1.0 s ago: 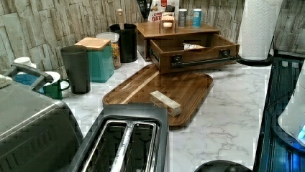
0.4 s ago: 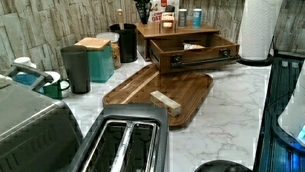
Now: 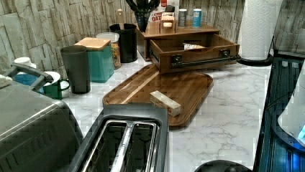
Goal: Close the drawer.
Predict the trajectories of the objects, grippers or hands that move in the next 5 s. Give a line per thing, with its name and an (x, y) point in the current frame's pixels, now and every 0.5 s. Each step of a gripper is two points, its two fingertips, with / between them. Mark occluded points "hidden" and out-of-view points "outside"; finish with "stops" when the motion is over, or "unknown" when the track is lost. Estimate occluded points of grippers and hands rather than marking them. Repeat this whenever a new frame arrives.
wooden drawer with black handle: (192, 53) (192, 53) (192, 53) (192, 53) (192, 53) (192, 53) (191, 52) (190, 50) (189, 50) (183, 45) (180, 42)
black robot gripper: (142, 32)/(144, 32) (150, 59)/(152, 58) (164, 70)/(166, 69) (175, 73)/(178, 72) (191, 75)/(195, 75) (213, 77)/(216, 77) (210, 73)/(213, 73) (202, 65)/(205, 65) (201, 65)/(203, 65) (194, 58)/(196, 58) (186, 53)/(189, 53)

